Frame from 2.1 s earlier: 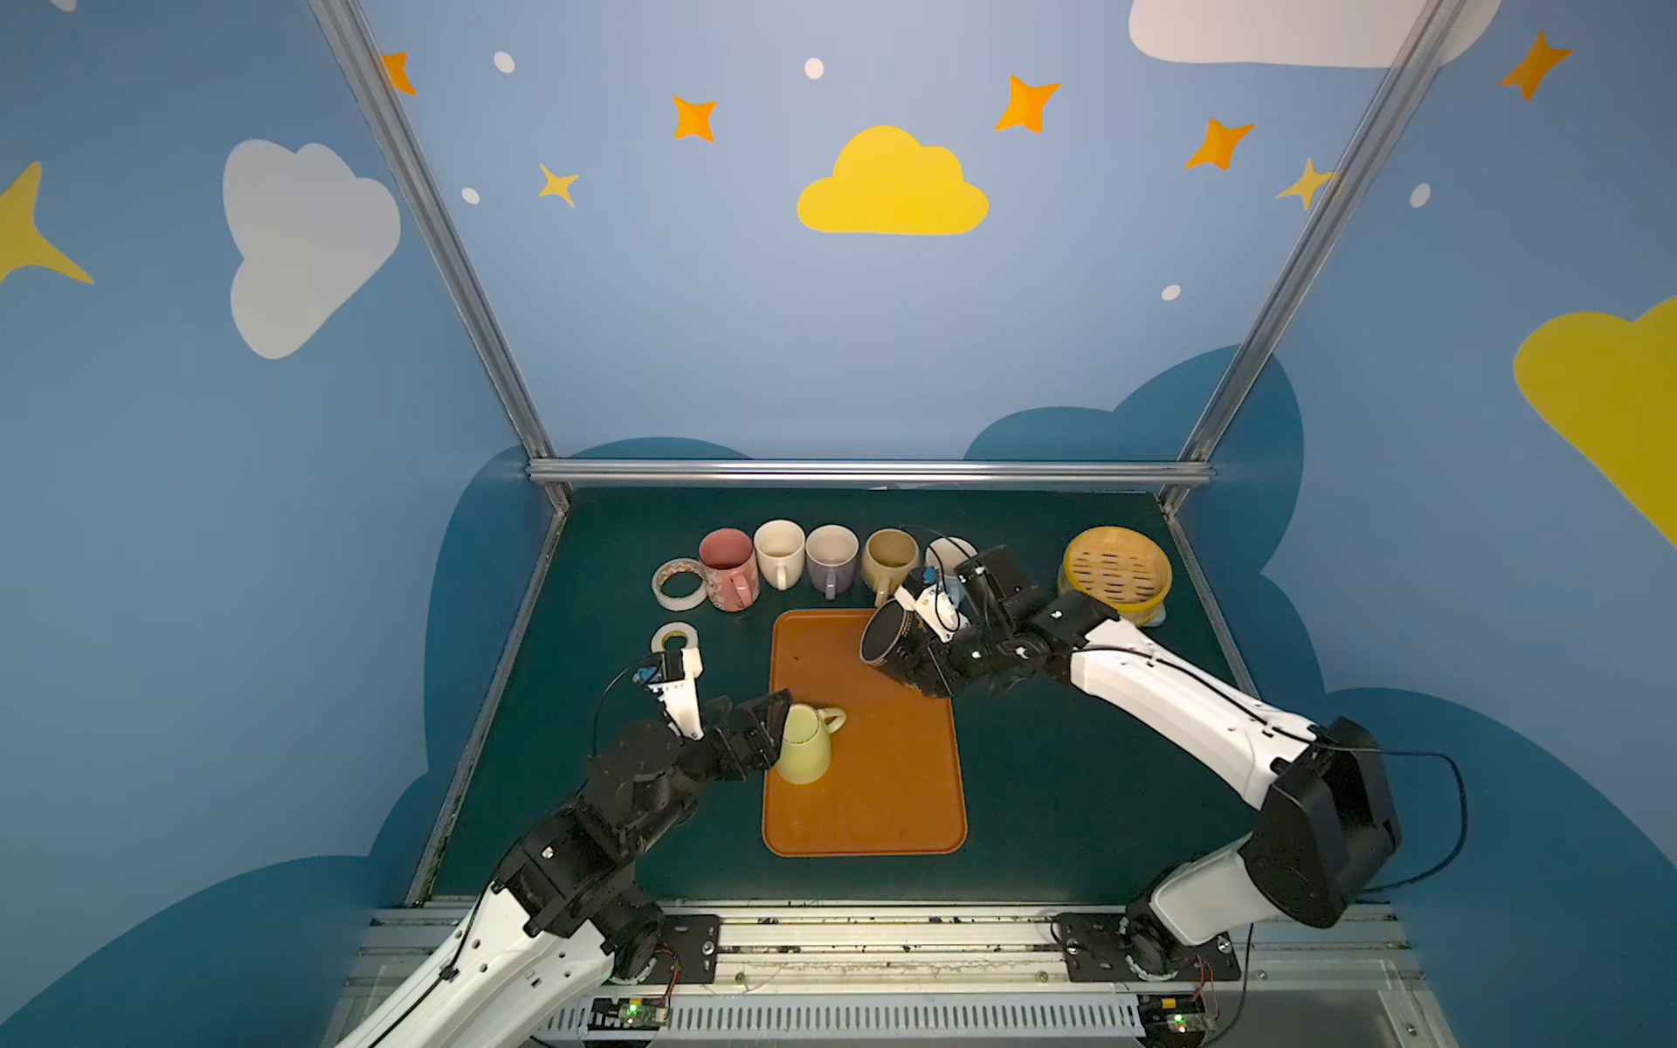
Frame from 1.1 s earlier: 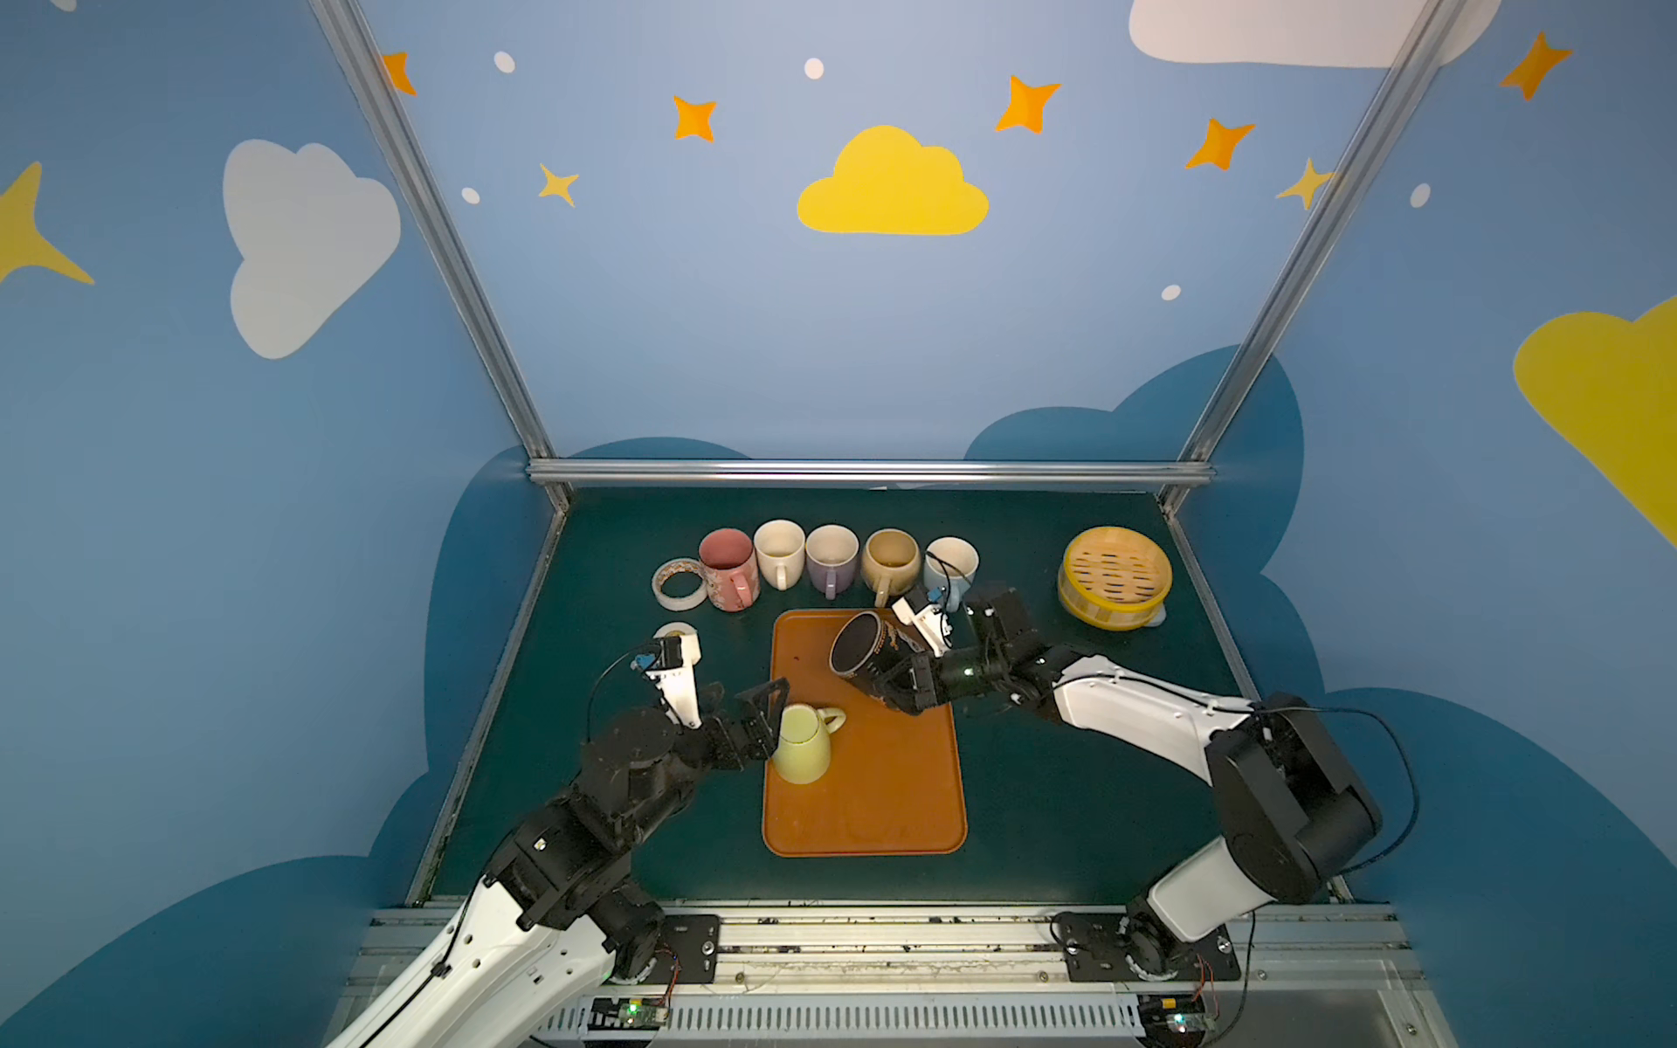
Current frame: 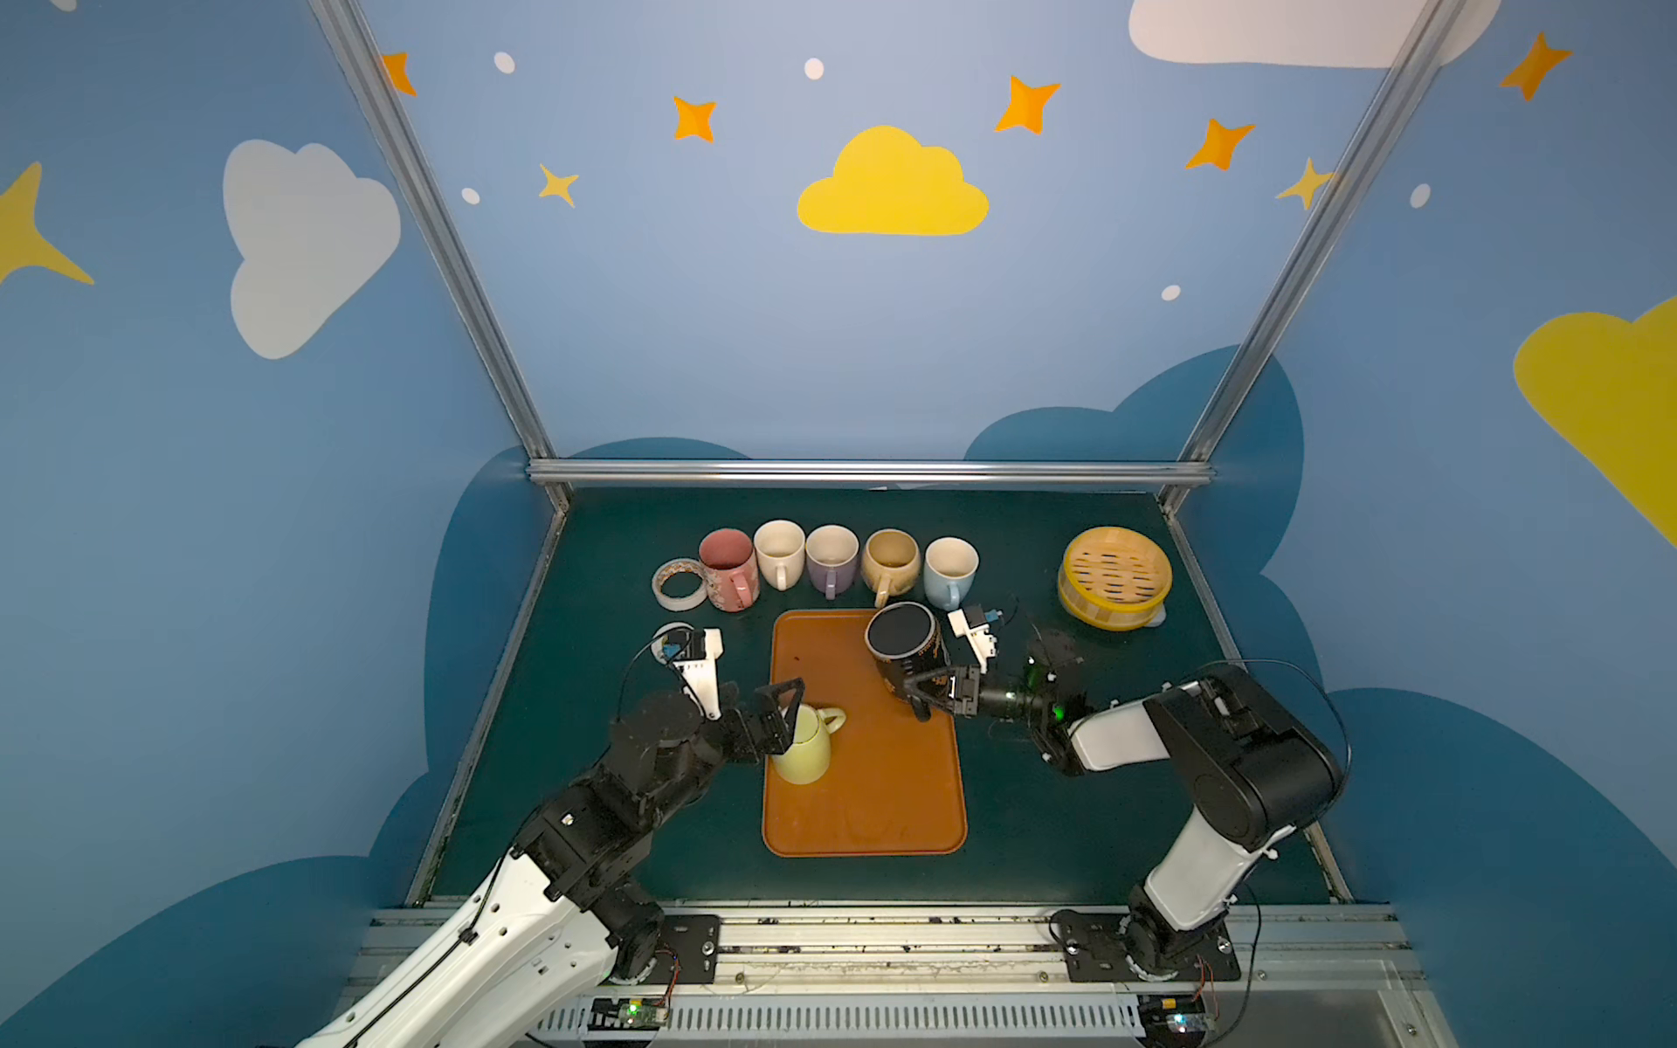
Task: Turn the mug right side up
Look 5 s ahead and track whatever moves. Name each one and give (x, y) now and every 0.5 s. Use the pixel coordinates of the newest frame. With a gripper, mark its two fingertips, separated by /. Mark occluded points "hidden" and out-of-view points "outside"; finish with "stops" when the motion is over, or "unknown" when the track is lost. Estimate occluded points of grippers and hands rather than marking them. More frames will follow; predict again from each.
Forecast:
black skull-patterned mug: (907, 650) (912, 652) (912, 652) (912, 652) (912, 652) (912, 652) (912, 652) (902, 631) (894, 595) (906, 559) (925, 529)
left gripper: (802, 681)/(797, 713) (830, 682)/(823, 711) (883, 677)/(873, 703) (892, 693)/(875, 715) (892, 695)/(875, 714) (890, 692)/(875, 708) (889, 690)/(875, 703) (885, 675)/(874, 690) (886, 644)/(878, 660) (903, 615)/(895, 628) (923, 589)/(915, 600)
right gripper: (909, 684)/(914, 700) (916, 688)/(927, 707) (956, 682)/(967, 705) (994, 687)/(1003, 713) (1004, 688)/(1013, 714) (1009, 687)/(1018, 712) (1013, 687)/(1023, 710) (1009, 691)/(1020, 714) (997, 698)/(1007, 718) (970, 670)/(977, 690) (943, 623)/(950, 643)

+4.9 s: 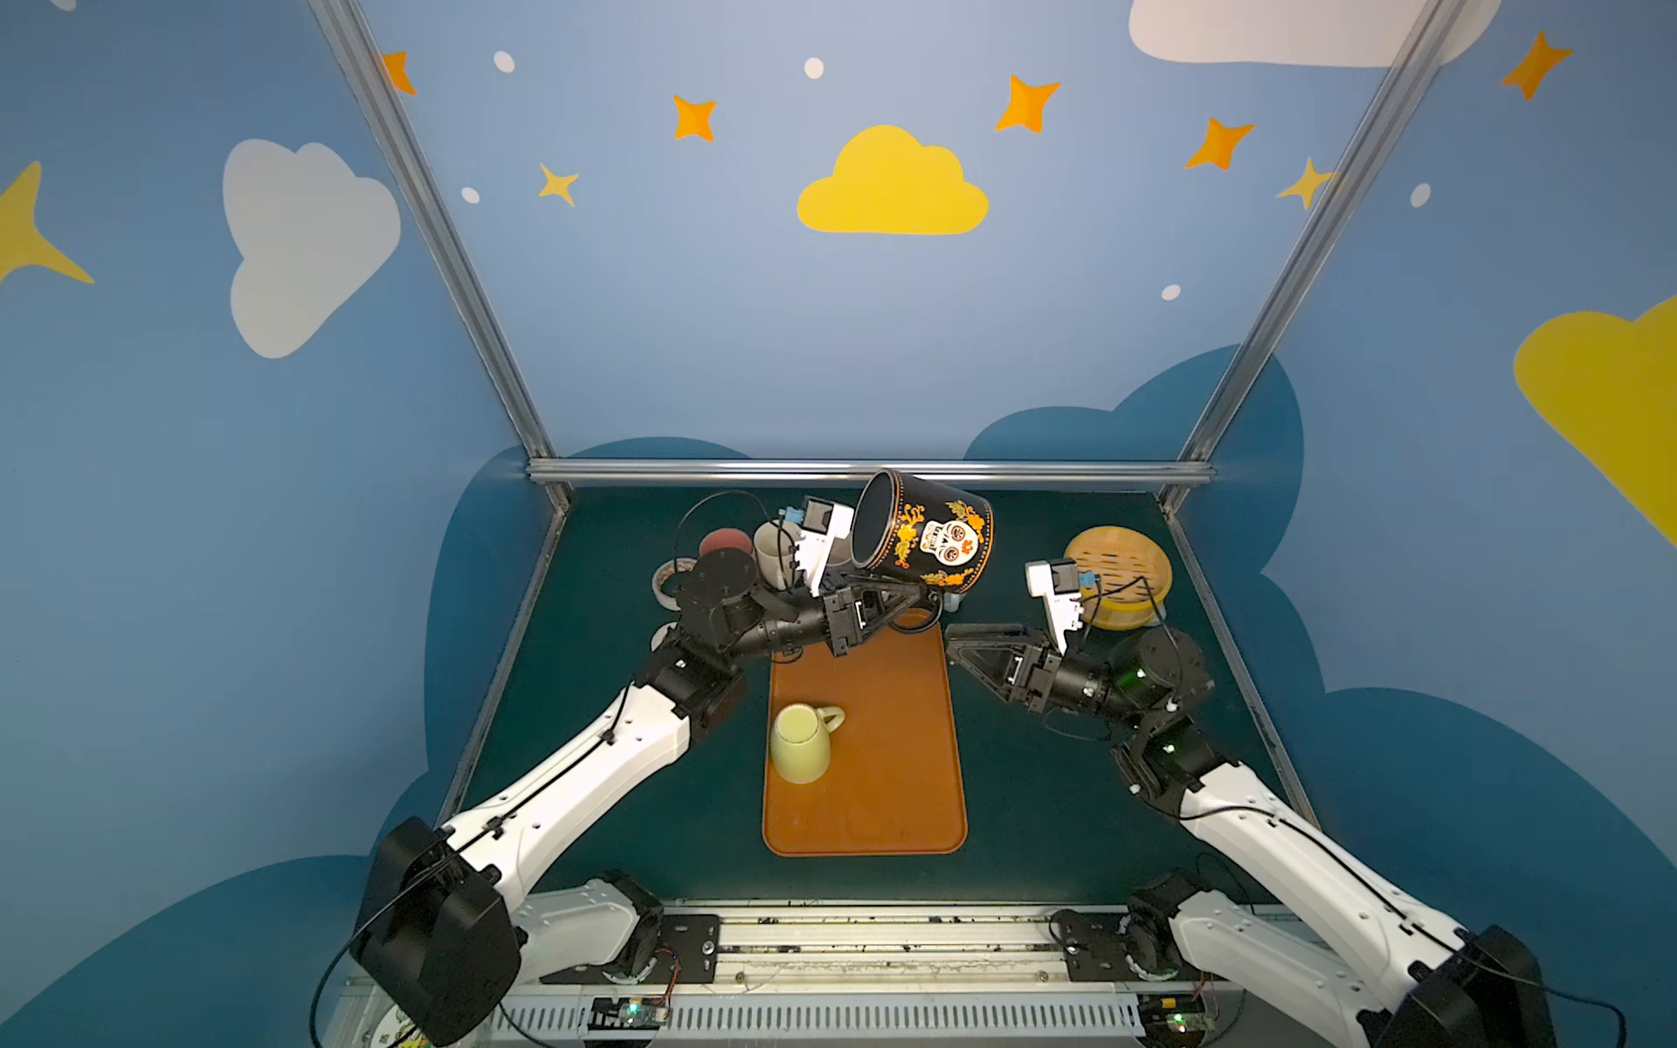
black skull-patterned mug: (922, 532) (935, 519) (943, 503) (946, 500) (946, 512) (946, 519) (948, 523) (964, 547) (1000, 572) (1016, 585) (1019, 586)
left gripper: (920, 592)/(912, 603) (935, 576)/(928, 589) (941, 563)/(933, 576) (948, 561)/(939, 575) (953, 575)/(943, 596) (949, 581)/(941, 609) (934, 581)/(926, 606) (910, 593)/(898, 616) (859, 609)/(843, 643) (820, 629)/(808, 663) (804, 648)/(793, 682)
right gripper: (946, 631)/(951, 652) (933, 589)/(943, 608) (941, 569)/(951, 587) (949, 565)/(956, 583) (949, 575)/(956, 587) (950, 578)/(957, 589) (956, 581)/(964, 594) (975, 602)/(982, 615) (1013, 622)/(1019, 635) (1031, 631)/(1036, 644) (1027, 626)/(1032, 639)

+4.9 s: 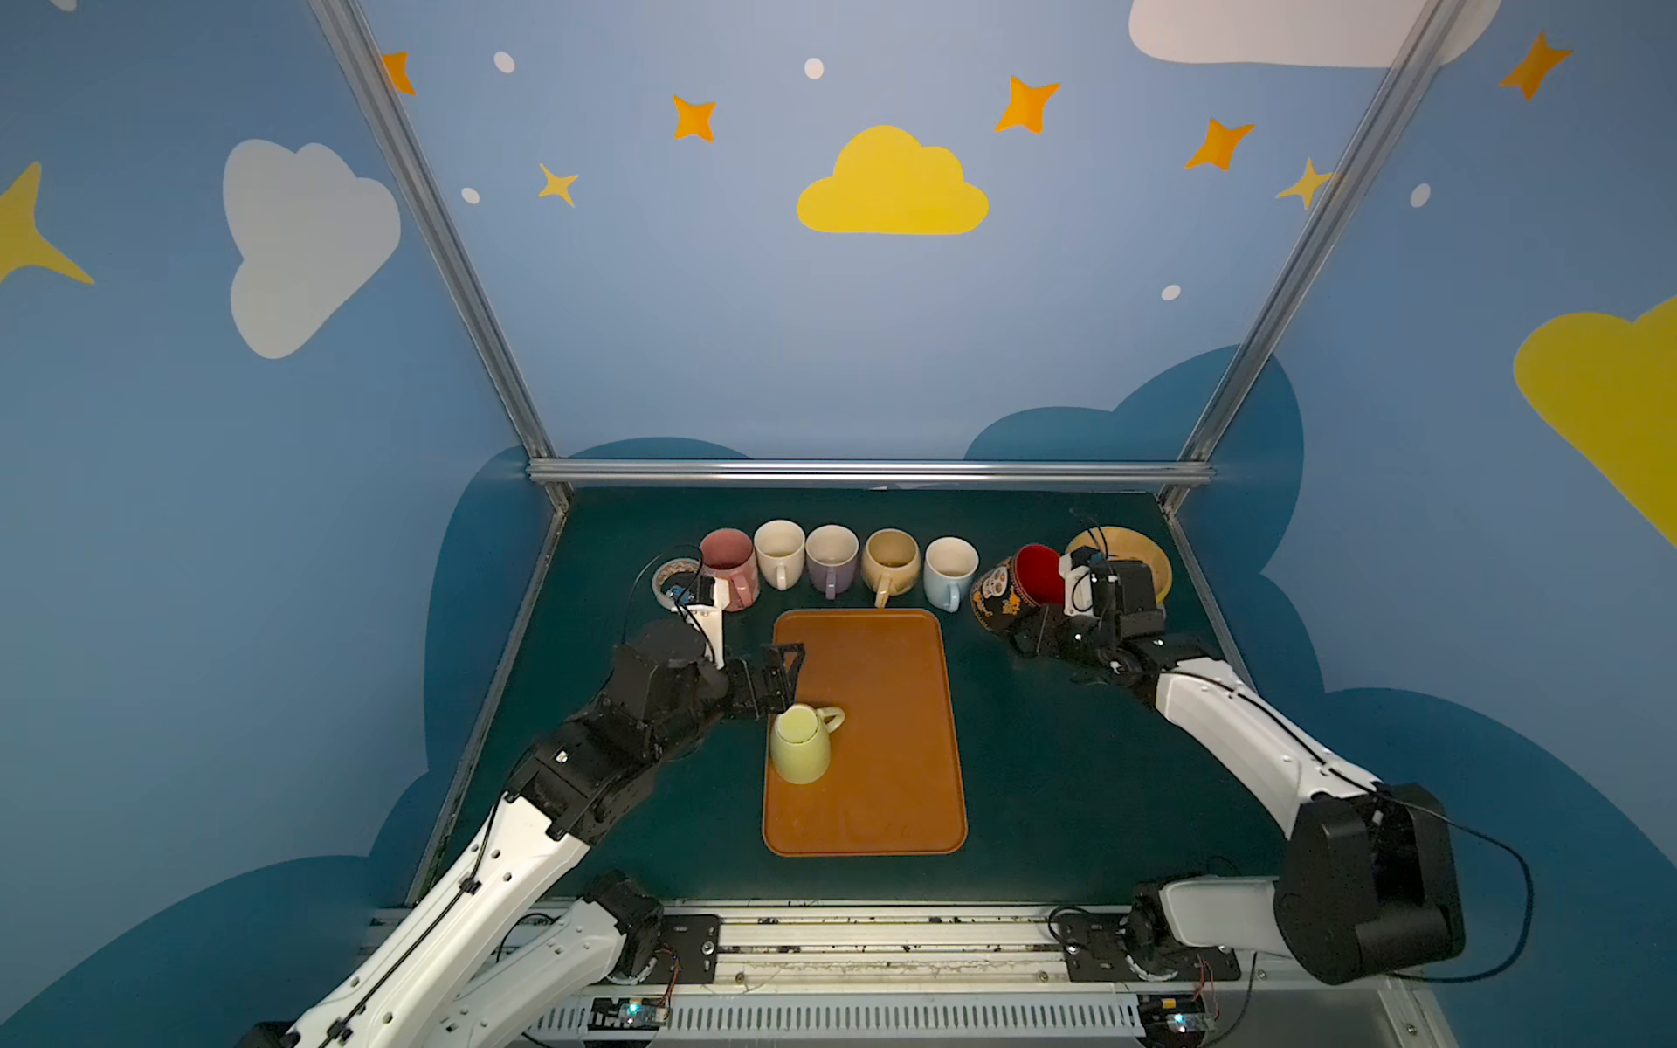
left gripper: (804, 645)/(794, 679) (802, 663)/(791, 697) (804, 668)/(794, 702) (809, 673)/(799, 707) (827, 668)/(811, 703) (852, 680)/(834, 714) (870, 700)/(846, 727) (873, 718)/(846, 734) (854, 715)/(836, 726) (878, 736)/(859, 736) (889, 726)/(871, 739)
right gripper: (1027, 629)/(1032, 642) (1024, 616)/(1030, 629) (1014, 605)/(1019, 618) (1009, 600)/(1014, 616) (1006, 595)/(1012, 613) (1014, 583)/(1019, 608) (1037, 599)/(1045, 631) (1059, 631)/(1066, 668) stops

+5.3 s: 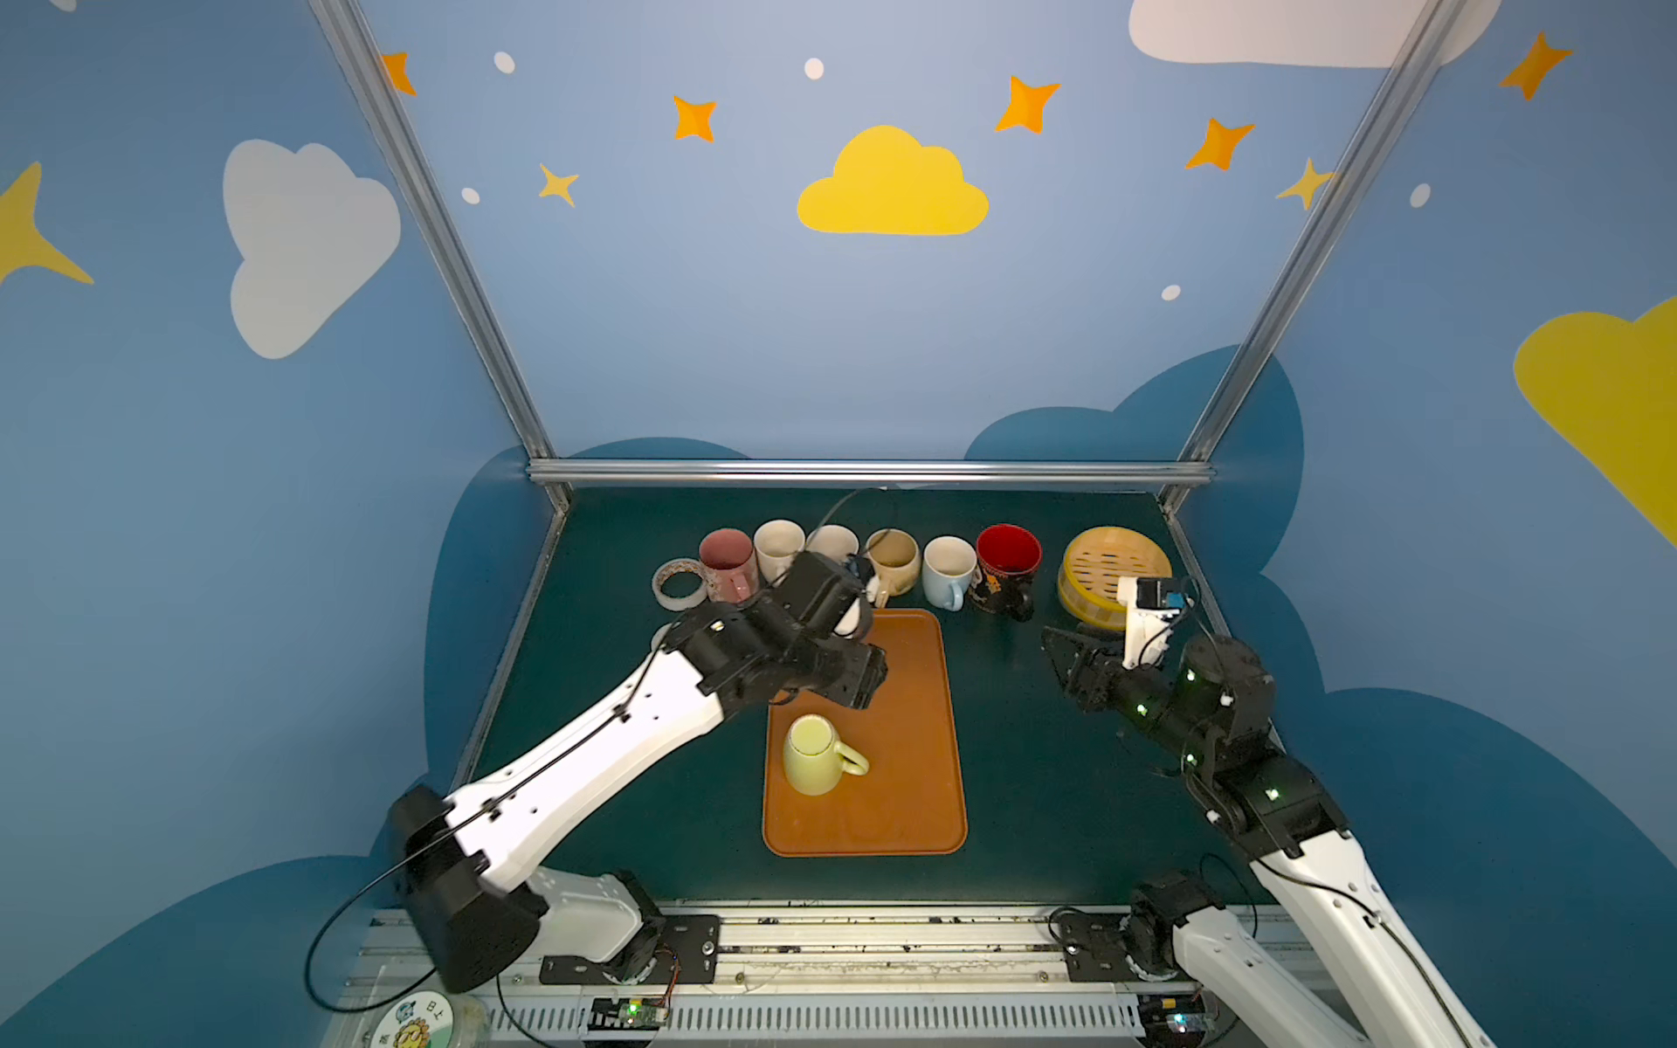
light green mug: (815, 755) (815, 755) (818, 747) (821, 738) (831, 728) stops
left gripper: (883, 676)/(865, 707) (802, 734)/(789, 773) (805, 740)/(793, 776) (808, 746)/(797, 779) (813, 737)/(803, 765) (802, 712)/(792, 738) (837, 741)/(822, 769) (849, 766)/(814, 771) (844, 768)/(812, 768) stops
right gripper: (1040, 629)/(1051, 663) (975, 671)/(993, 700) (926, 696)/(943, 723) (878, 721)/(892, 746) (844, 748)/(860, 772) (852, 750)/(872, 774) (917, 718)/(936, 741) (955, 715)/(971, 738) stops

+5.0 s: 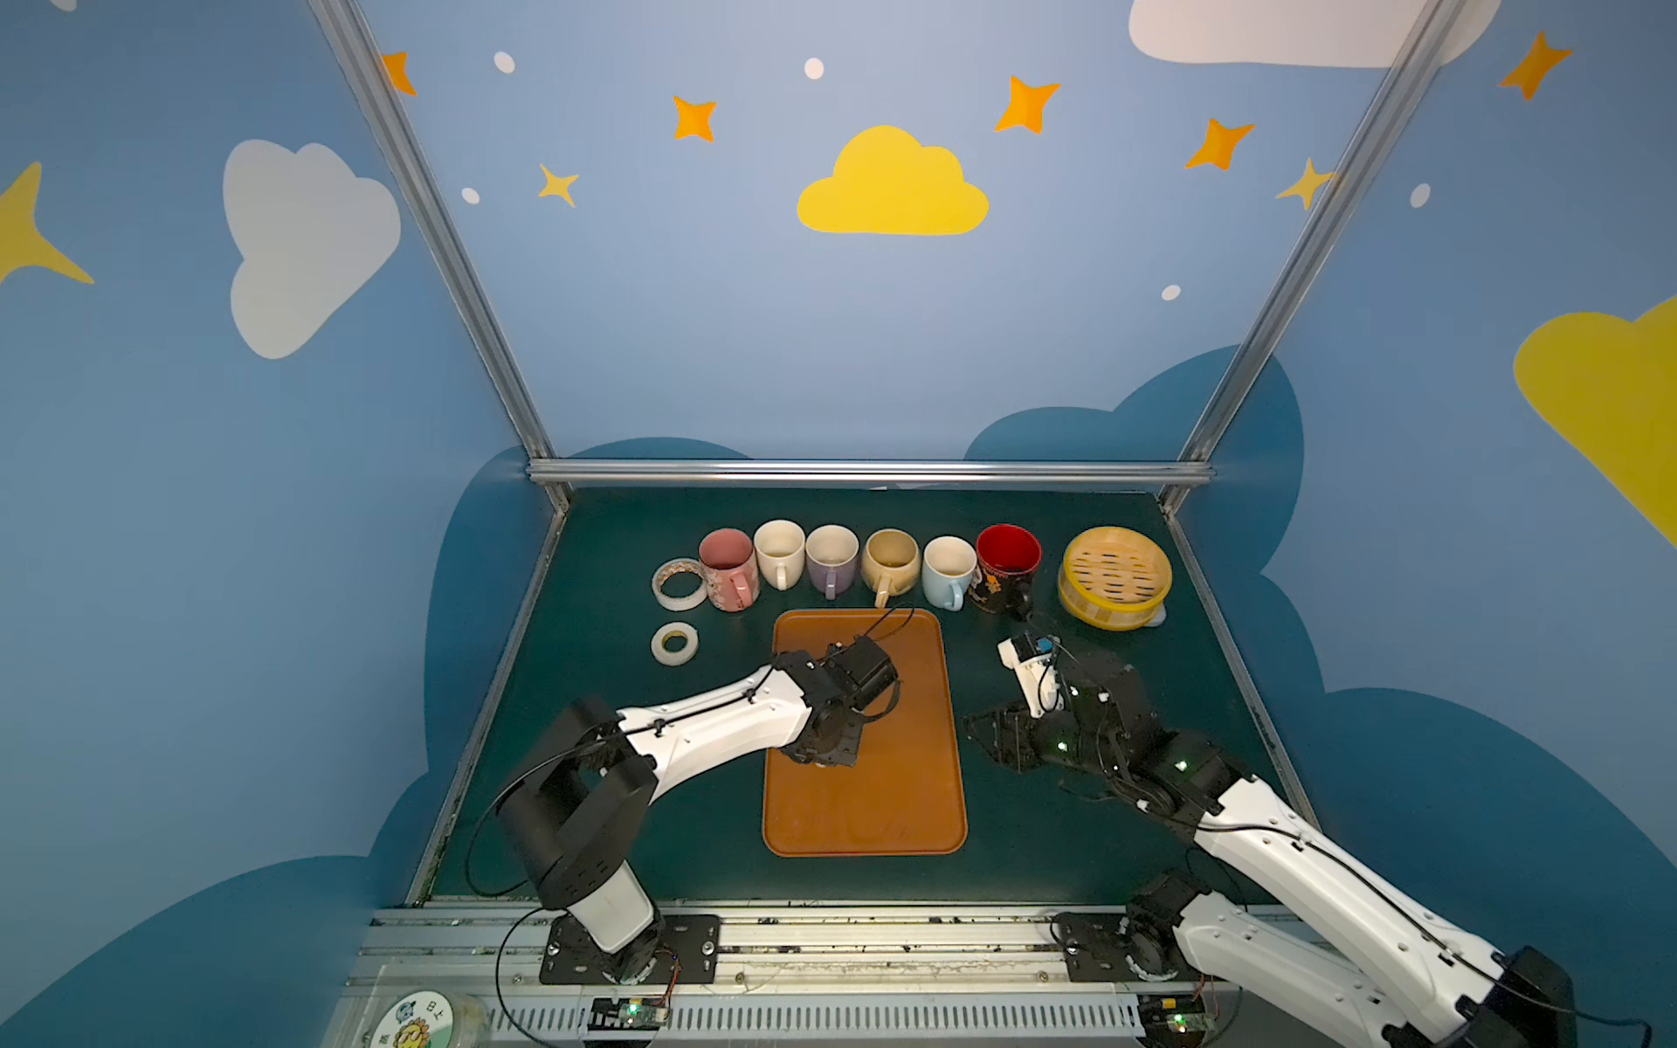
light green mug: (836, 723) (828, 673) (835, 627) (838, 598) (834, 578) (849, 631) (888, 679) (896, 695) stops
left gripper: (833, 762)/(818, 762) (826, 712)/(816, 723) (845, 663)/(835, 679) (870, 627)/(858, 646) (876, 605)/(863, 626) (883, 657)/(871, 675) (915, 706)/(903, 722) (930, 730)/(915, 747) (923, 738)/(904, 761) (887, 689)/(871, 720) (838, 670)/(827, 704)
right gripper: (964, 720)/(980, 744) (949, 715)/(963, 735) (929, 687)/(941, 706) (913, 649)/(924, 667) (917, 651)/(928, 670) (941, 672)/(952, 694) (963, 685)/(974, 710) (969, 689)/(980, 715) (971, 689)/(982, 715) (972, 670)/(984, 696) (942, 655)/(957, 678)

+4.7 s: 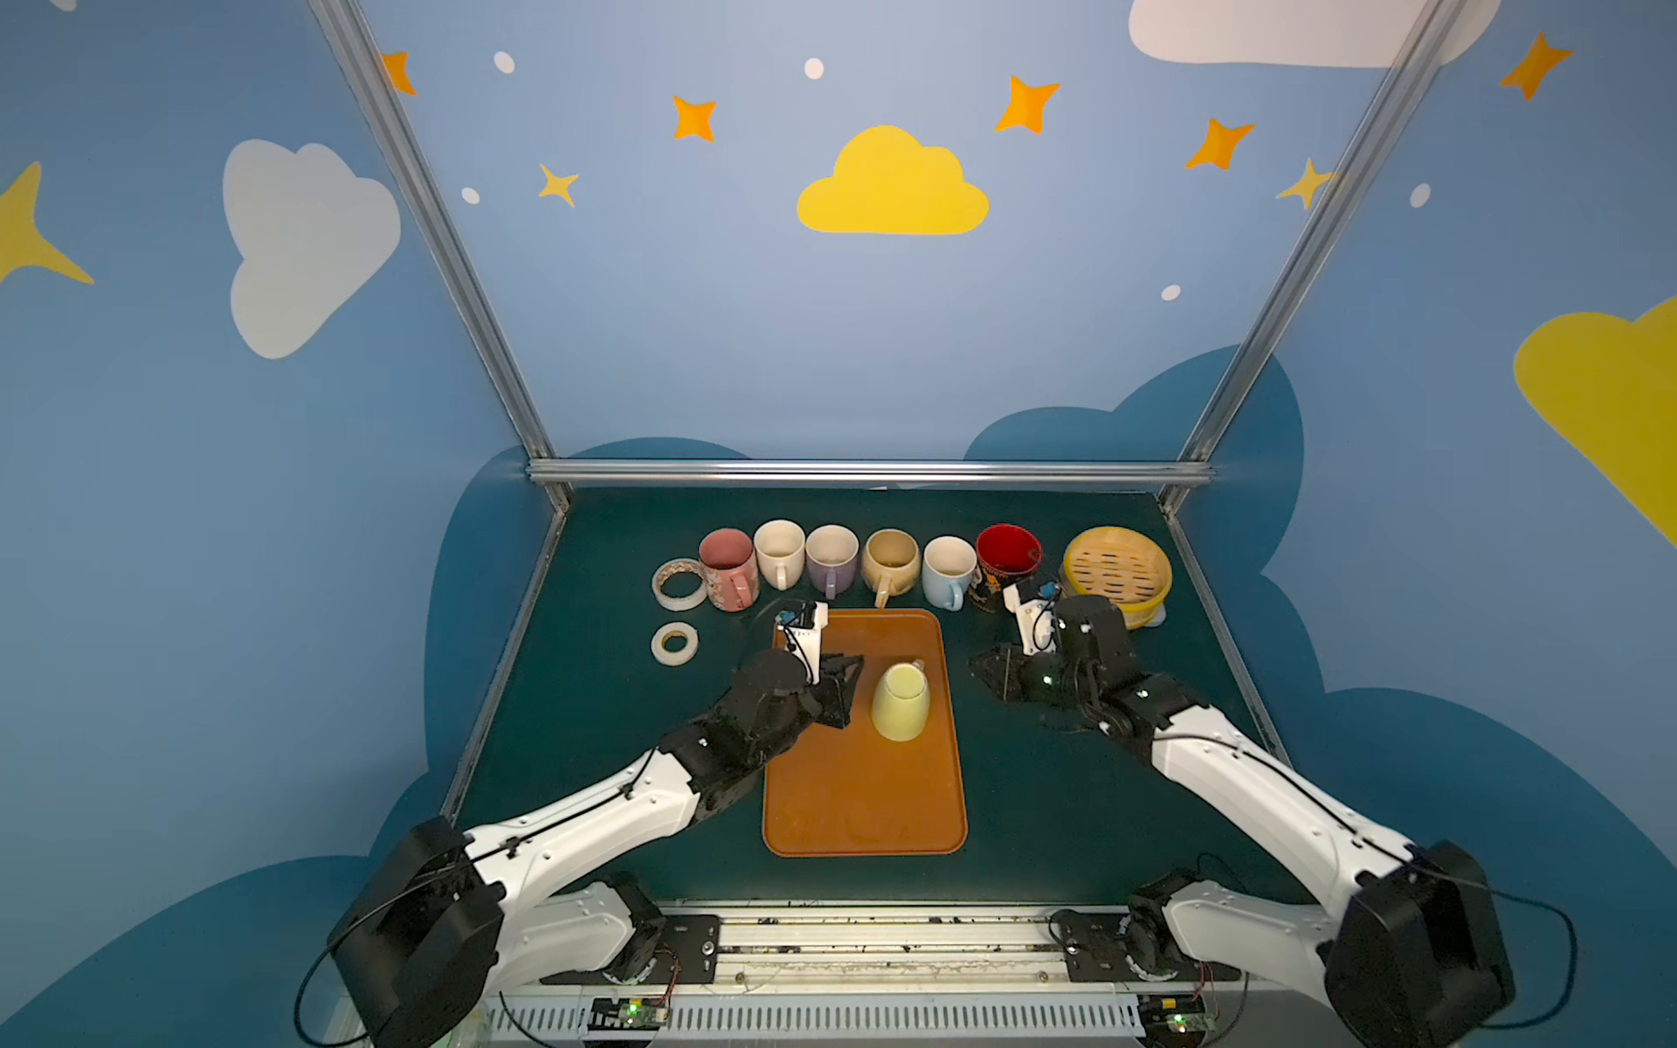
light green mug: (899, 700) (894, 703) (889, 707) (888, 709) (888, 710) (889, 712) (888, 718) (875, 734) stops
left gripper: (865, 658)/(852, 692) (821, 678)/(810, 713) (777, 698)/(768, 735) (778, 690)/(768, 722) (842, 655)/(827, 676) (904, 654)/(883, 665) (930, 675)/(907, 681) (873, 689)/(853, 698) (850, 716)/(832, 731) (849, 747)/(833, 765) (844, 740)/(831, 765)
right gripper: (972, 658)/(985, 684) (922, 653)/(938, 674) (872, 648)/(890, 665) (839, 662)/(859, 678) (913, 640)/(930, 662) (976, 672)/(991, 695) (995, 689)/(1008, 713) (966, 700)/(980, 724) (937, 705)/(953, 728) (908, 754)/(924, 777) (902, 735)/(917, 759)

